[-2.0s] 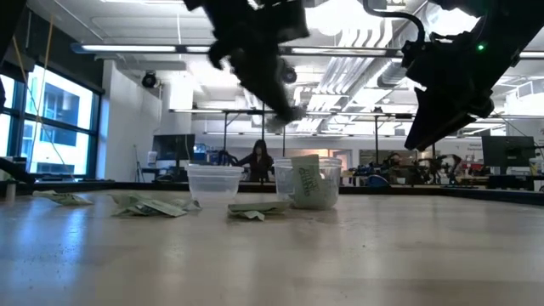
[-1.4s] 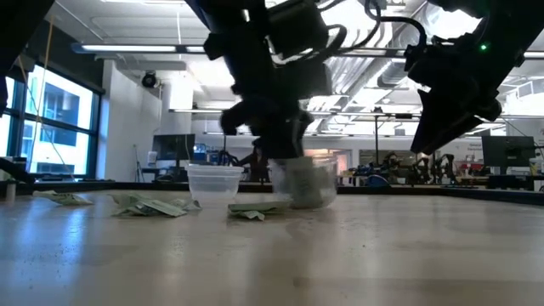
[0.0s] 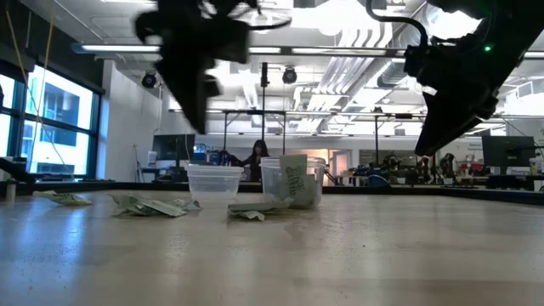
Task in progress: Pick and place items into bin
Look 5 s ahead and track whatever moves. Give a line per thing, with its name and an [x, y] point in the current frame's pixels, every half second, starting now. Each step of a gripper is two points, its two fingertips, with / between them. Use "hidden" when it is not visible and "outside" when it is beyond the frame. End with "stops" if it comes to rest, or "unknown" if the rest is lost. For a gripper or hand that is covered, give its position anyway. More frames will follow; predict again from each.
green paper packet: [64, 198] [64, 198] [64, 198] [64, 198] [64, 198] [64, 198] [66, 198] [69, 199] [201, 120] [255, 142] [298, 161]
robot's left gripper: [203, 134]/[196, 128] [88, 152]/[73, 150] [68, 201]/[47, 204] [88, 176]/[67, 178] [102, 187]/[88, 187] [94, 184]/[91, 185] [78, 196]/[61, 197] [76, 206]/[68, 207] [205, 124]/[204, 123] [294, 145]/[293, 145] [300, 175]/[299, 175]
robot's right gripper: [418, 154]/[425, 153] [405, 154]/[413, 153] [397, 153]/[406, 154] [394, 155]/[403, 156] [393, 155]/[403, 157] [389, 153]/[400, 154] [389, 153]/[399, 154] [389, 152]/[399, 153] [392, 147]/[402, 149] [411, 112]/[421, 119] [422, 120]/[431, 125]

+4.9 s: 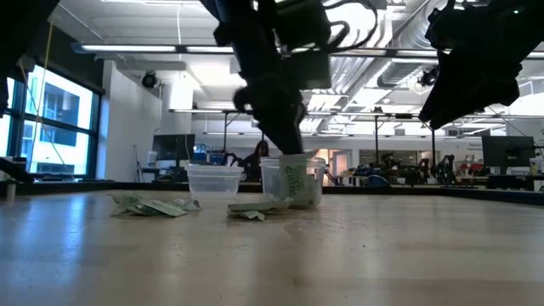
green paper packet: [298, 159] [299, 167] [299, 176] [299, 184] [299, 184] [299, 184] [299, 184] [299, 184] [299, 185] stops
green paper packet: [128, 201] [128, 201] [128, 201] [128, 201] [127, 201] [127, 201] [172, 163] [270, 128] [295, 162] [289, 176] [288, 182]
robot's left gripper: [303, 167]/[302, 168] [297, 164]/[295, 164] [239, 136]/[231, 133] [133, 164]/[145, 171] [117, 165]/[141, 167] [111, 197]/[135, 198] [138, 196]/[141, 196] [296, 120]/[297, 119] [305, 175]/[304, 175] [305, 183]/[305, 184] [311, 145]/[313, 142]
robot's right gripper: [422, 119]/[430, 125] [424, 122]/[432, 126] [427, 124]/[435, 127] [419, 132]/[430, 136] [413, 135]/[424, 137] [410, 135]/[422, 138] [409, 135]/[421, 137] [408, 130]/[420, 133] [414, 115]/[425, 121] stops

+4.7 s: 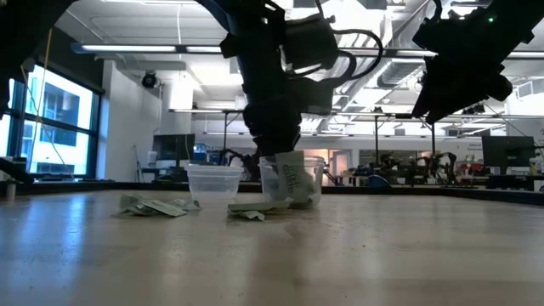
green paper packet: [183, 205] [183, 205] [183, 205] [183, 205] [183, 205] [182, 205] [180, 205] [224, 159] [253, 151] [272, 168] [291, 185]
robot's left gripper: [294, 186]/[293, 188] [302, 122]/[303, 115] [232, 118]/[242, 116] [181, 80]/[201, 76] [184, 191]/[209, 192] [180, 197]/[204, 199] [165, 214]/[187, 218] [189, 198]/[193, 199] [324, 101]/[325, 101] [310, 149]/[311, 149] [304, 179]/[306, 179]
robot's right gripper: [415, 117]/[426, 121] [418, 119]/[429, 123] [435, 134]/[447, 137] [423, 129]/[428, 132] [432, 141]/[437, 144] [431, 141]/[436, 143] [431, 141]/[437, 143] [429, 140]/[434, 142] [452, 122]/[456, 122] [455, 115]/[462, 117] [453, 114]/[460, 116]

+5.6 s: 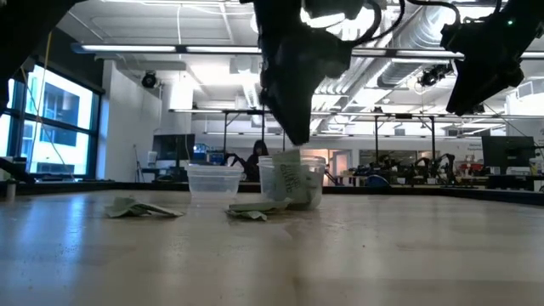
green paper packet: [153, 208] [153, 208] [153, 208] [152, 207] [146, 209] [126, 211] [122, 212] [123, 210] [174, 165] [258, 127] [292, 137]
green paper packet: [126, 207] [126, 207] [126, 207] [126, 207] [124, 208] [111, 210] [109, 210] [113, 207] [188, 158] [281, 113] [314, 120]
robot's left gripper: [298, 143]/[305, 140] [205, 89]/[191, 78] [155, 164]/[142, 158] [140, 200]/[118, 201] [170, 210]/[156, 211] [164, 180]/[145, 169] [142, 192]/[101, 189] [140, 217]/[97, 221] [177, 187]/[173, 188] [297, 108]/[297, 107] [306, 150]/[306, 150]
robot's right gripper: [451, 113]/[458, 115] [452, 114]/[457, 115] [444, 109]/[448, 112] [440, 109]/[447, 112] [439, 124]/[445, 126] [438, 131]/[445, 131] [436, 130]/[443, 130] [436, 130]/[443, 130] [436, 129]/[442, 129] [447, 106]/[452, 109] [457, 104]/[463, 107]

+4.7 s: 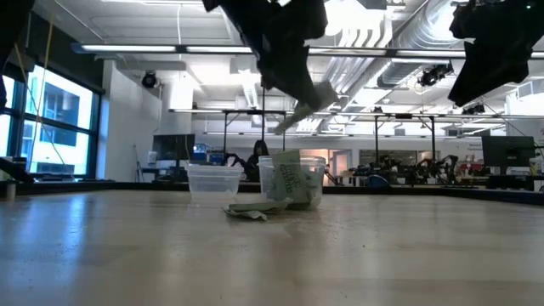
clear plastic tub: [292, 183] [284, 182] [280, 182] [279, 183] [274, 183] stops
green paper packet: [295, 197] [287, 197] [283, 197] [282, 197] [278, 197] stops
green paper packet: [299, 192] [291, 191] [288, 192] [286, 192] [282, 192] stops
green paper packet: [294, 187] [286, 186] [282, 186] [281, 187] [277, 187] stops
green paper packet: [298, 181] [290, 181] [287, 181] [286, 182] [281, 182] stops
green paper packet: [296, 116] [289, 151] [286, 165] [285, 165] [272, 161] [268, 161] [271, 165] [273, 170] [273, 175] stops
green paper packet: [318, 99] [311, 134] [310, 147] [313, 146] [294, 151] [281, 167] [281, 169] [281, 171] stops
green printed paper packet: [290, 177] [286, 176] [282, 176] [279, 177] [271, 177] stops
robot's left gripper: [317, 106]/[318, 105] [304, 160]/[305, 160] [311, 152]/[313, 151] [300, 144]/[303, 142] [274, 147]/[275, 148] [263, 138]/[264, 138] [277, 135]/[278, 134] [289, 160]/[290, 160] [292, 178]/[294, 179] [281, 161]/[283, 161] [288, 140]/[292, 139]

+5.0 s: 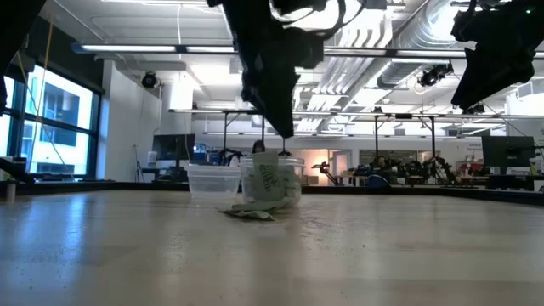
green paper packet: [260, 205] [260, 205] [260, 205] [258, 205] [256, 205] [264, 181] [288, 120] [272, 165] [272, 176] [273, 172] [277, 172]
green paper packet: [249, 214] [249, 214] [249, 214] [248, 214] [246, 214] [244, 214] [239, 214] stops
green printed paper packet: [269, 178] [269, 178] [269, 178] [269, 178] [269, 178] [269, 178] [269, 178] [268, 178] [266, 178] [266, 177] [258, 176]
robot's left gripper: [288, 140]/[292, 139] [290, 112]/[295, 110] [276, 165]/[301, 169] [258, 200]/[283, 209] [261, 212]/[275, 219] [264, 172]/[267, 173] [304, 107]/[305, 107] [281, 163]/[281, 164] [282, 176]/[281, 177] [271, 159]/[270, 164] [247, 105]/[251, 101]

